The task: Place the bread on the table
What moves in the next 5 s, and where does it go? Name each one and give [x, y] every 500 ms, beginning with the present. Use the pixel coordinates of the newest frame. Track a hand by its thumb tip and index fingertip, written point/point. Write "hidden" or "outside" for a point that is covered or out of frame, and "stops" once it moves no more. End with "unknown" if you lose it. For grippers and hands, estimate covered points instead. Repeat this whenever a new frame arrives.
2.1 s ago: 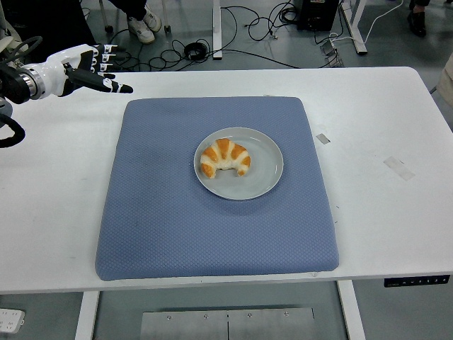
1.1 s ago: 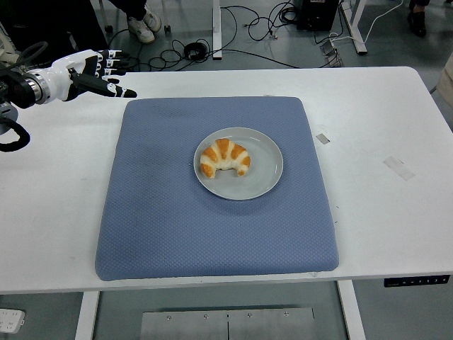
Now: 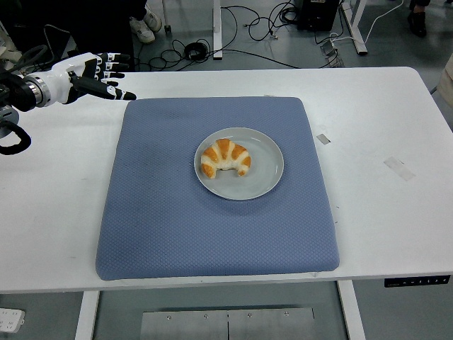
black and white robot hand: [135, 97]/[130, 56] [142, 100]/[137, 59] [143, 93]/[137, 52] [150, 86]/[144, 43] [173, 84]/[173, 37] [194, 91]/[205, 40] [216, 109]/[236, 59] [229, 130]/[257, 84] [224, 149]/[255, 108] [213, 164]/[242, 125] [218, 172]/[247, 133]

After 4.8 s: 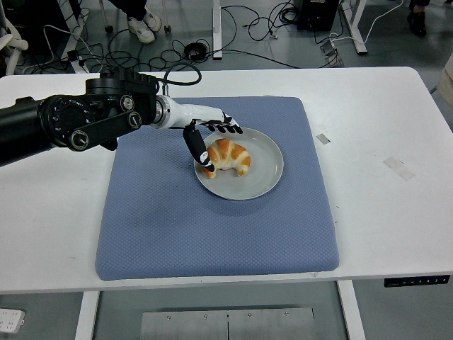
croissant bread: [225, 157] [225, 157] [225, 157] [224, 161] [223, 164] [222, 166] [221, 168] [215, 150] [176, 132] [159, 139] [149, 149]
black and white robot hand: [213, 171]/[242, 132] [223, 173]/[252, 134] [228, 174]/[255, 141] [227, 175]/[251, 147] [227, 173]/[248, 152] [228, 171]/[246, 154] [228, 170]/[244, 157] [222, 151]/[237, 139] [183, 131]/[196, 117] [166, 137]/[178, 124] [156, 147]/[168, 133]

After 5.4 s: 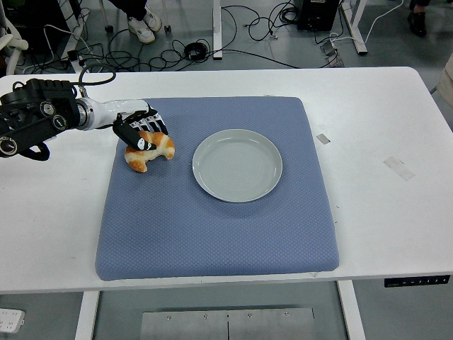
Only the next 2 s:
black and white robot hand: [156, 147]/[168, 135] [156, 150]/[171, 127] [158, 144]/[172, 111] [154, 119]/[161, 73] [131, 76]/[127, 31]

